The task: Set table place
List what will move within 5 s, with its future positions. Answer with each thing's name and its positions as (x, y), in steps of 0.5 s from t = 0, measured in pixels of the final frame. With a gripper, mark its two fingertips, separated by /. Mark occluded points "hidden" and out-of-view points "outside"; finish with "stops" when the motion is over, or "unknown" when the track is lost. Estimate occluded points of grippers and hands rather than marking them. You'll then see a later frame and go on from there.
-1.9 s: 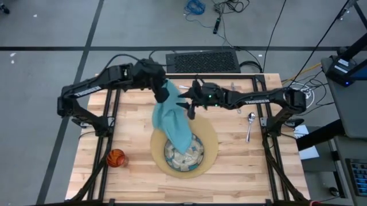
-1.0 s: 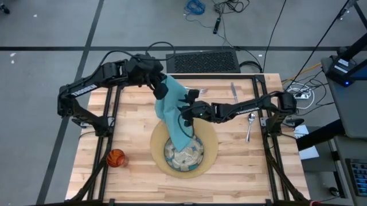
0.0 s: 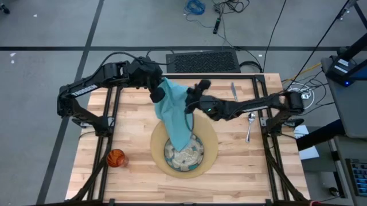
teal cloth napkin: (174, 112) (179, 113) stops
robot's left gripper: (163, 81)/(163, 81) (166, 90)/(166, 90) (169, 91)/(169, 91) (170, 89)/(170, 89) (171, 85)/(171, 85) (173, 83)/(173, 83) (170, 82)/(170, 82) (163, 84)/(163, 84) (165, 85)/(165, 85) (164, 85)/(164, 85) (160, 87)/(160, 87)
robot's right gripper: (187, 86)/(187, 86) (197, 81)/(197, 80) (177, 104)/(180, 95) (172, 110)/(177, 99) (173, 108)/(179, 99) (175, 106)/(182, 99) (178, 103)/(179, 103) stops

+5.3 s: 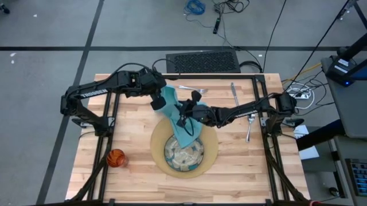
robot's left gripper: (160, 87)/(160, 87) (161, 90)/(161, 90) (161, 90)/(161, 90) (158, 93)/(158, 93) (161, 94)/(161, 94) (162, 94)/(162, 94) (162, 94)/(162, 94) (162, 94)/(162, 94) (163, 93)/(163, 93) (166, 95)/(166, 95) (166, 97)/(166, 97)
robot's right gripper: (175, 104)/(177, 101) (175, 103)/(177, 99) (179, 102)/(181, 99) (182, 99)/(182, 99) (184, 94)/(184, 94) (183, 96)/(183, 95) (185, 96)/(185, 95) (184, 97)/(184, 97) (177, 97)/(179, 92) (174, 100)/(177, 93) (178, 96)/(182, 90)

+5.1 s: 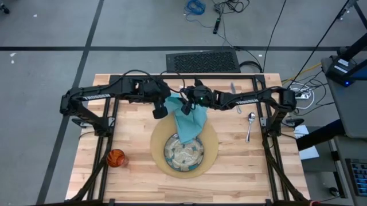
robot's left gripper: (166, 97)/(166, 97) (166, 97)/(166, 97) (167, 98)/(167, 98) (176, 106)/(176, 110) (176, 112)/(176, 117) (164, 107)/(164, 112) (162, 106)/(162, 110) (163, 107)/(163, 111) (165, 108)/(165, 113) (163, 111)/(163, 111) (158, 108)/(159, 108)
robot's right gripper: (179, 97)/(182, 91) (182, 94)/(185, 90) (186, 92)/(186, 92) (195, 87)/(195, 87) (205, 86)/(205, 86) stops

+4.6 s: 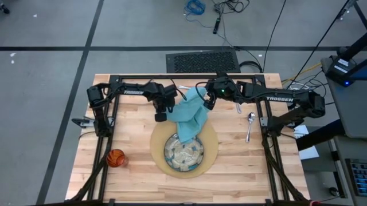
teal cloth napkin: (187, 113) (187, 113) (187, 113) (187, 113) (186, 113) (185, 111) (183, 110) (182, 110) (181, 106) (179, 100) (174, 73)
robot's left gripper: (163, 111)/(163, 111) (159, 108)/(159, 109) (162, 105)/(163, 111) (161, 107)/(162, 113) (158, 108)/(158, 108) (153, 100)/(153, 100) (154, 91)/(154, 91) (159, 95)/(159, 96) (157, 91)/(157, 91) (147, 71)/(147, 71) (132, 54)/(132, 54)
robot's right gripper: (204, 88)/(204, 88) (204, 88)/(204, 88) (204, 89)/(204, 89) (205, 89)/(205, 89) (206, 88)/(206, 88) (211, 86)/(211, 86) (208, 87)/(208, 87) (207, 88)/(207, 88) (207, 88)/(207, 88) (209, 67)/(209, 67) (215, 45)/(215, 45)

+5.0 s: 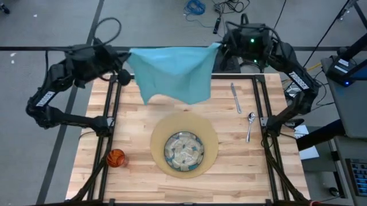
teal cloth napkin: (174, 73) (172, 83) (172, 96) (174, 102) (177, 105) (175, 112) (173, 109) (172, 106) (170, 104) (171, 101) (173, 107)
robot's left gripper: (132, 54)/(132, 54) (133, 79)/(133, 79) (134, 99)/(134, 99) (140, 96)/(140, 96) (136, 104)/(136, 104) (132, 95)/(132, 95) (135, 90)/(135, 90) (134, 88)/(134, 88) (128, 84)/(128, 84) (127, 80)/(127, 80) (132, 97)/(132, 97)
robot's right gripper: (215, 45)/(215, 45) (211, 72)/(211, 72) (217, 95)/(217, 95) (216, 85)/(216, 85) (230, 80)/(230, 80) (229, 71)/(229, 71) (210, 71)/(210, 71) (204, 64)/(204, 64) (204, 64)/(204, 64) (204, 61)/(204, 61) (210, 75)/(210, 75)

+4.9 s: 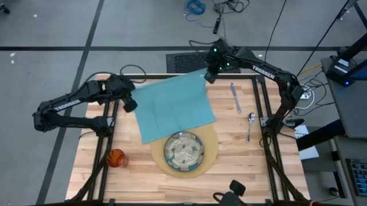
teal cloth napkin: (173, 106) (174, 113) stops
robot's left gripper: (131, 92)/(131, 92) (135, 107)/(135, 107) (141, 115)/(141, 115) (145, 122)/(145, 122) (145, 127)/(145, 127) (144, 128)/(144, 128) (143, 115)/(143, 115) (140, 102)/(140, 102) (142, 106)/(142, 106) (140, 116)/(140, 116) (139, 112)/(139, 112)
robot's right gripper: (208, 71)/(208, 71) (211, 87)/(211, 87) (212, 103)/(212, 103) (211, 110)/(211, 110) (210, 118)/(210, 118) (211, 112)/(211, 112) (206, 95)/(206, 95) (204, 71)/(204, 71) (203, 89)/(203, 89) (208, 102)/(208, 102) (204, 90)/(204, 90)

